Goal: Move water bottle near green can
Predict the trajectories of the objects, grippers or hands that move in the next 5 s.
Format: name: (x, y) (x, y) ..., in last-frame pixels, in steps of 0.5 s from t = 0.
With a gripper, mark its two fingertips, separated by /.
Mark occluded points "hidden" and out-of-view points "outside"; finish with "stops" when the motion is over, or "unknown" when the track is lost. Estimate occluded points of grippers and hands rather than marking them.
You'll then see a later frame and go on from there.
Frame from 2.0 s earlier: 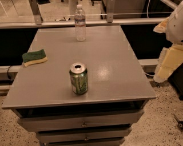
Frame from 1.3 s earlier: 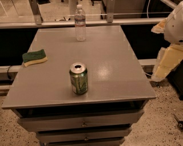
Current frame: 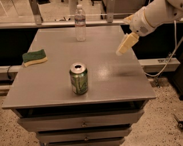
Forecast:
clear water bottle: (80, 24) (80, 24) (80, 24) (80, 24) (80, 24) (80, 24) (80, 24) (80, 24) (83, 21) (88, 19) (94, 21)
robot gripper with yellow fingers: (118, 53)/(124, 21) (111, 47)/(119, 17) (100, 36)/(112, 13) (93, 30)/(105, 11) (84, 27)/(96, 10) (78, 25)/(90, 10) (73, 25)/(85, 10) (72, 23)/(79, 13) (75, 19)/(79, 13) (80, 17)/(84, 11) (87, 18)/(91, 13)

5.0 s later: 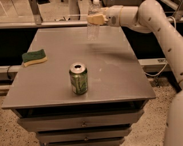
clear water bottle: (94, 21) (96, 28) (99, 34) (98, 33) (96, 37) (92, 44) (86, 55) (86, 61) (87, 64) (90, 63) (91, 65)
green soda can: (79, 79) (79, 79) (79, 79) (79, 79) (79, 79) (78, 79) (76, 81) (75, 83) stops
robot gripper with yellow fingers: (87, 18)/(91, 13) (89, 26)/(92, 19) (91, 33)/(94, 24) (91, 33)/(94, 23) (88, 36)/(91, 27) (84, 44)/(87, 34) (78, 56)/(81, 44) (78, 63)/(80, 49) (79, 67)/(80, 52) (85, 66)/(82, 51) (92, 70)/(82, 46)

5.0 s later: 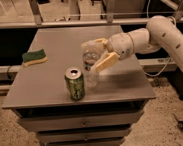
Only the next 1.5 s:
robot gripper with yellow fingers: (92, 70)/(82, 46) (101, 76)/(81, 44) (113, 71)/(91, 37) (128, 62)/(105, 27)

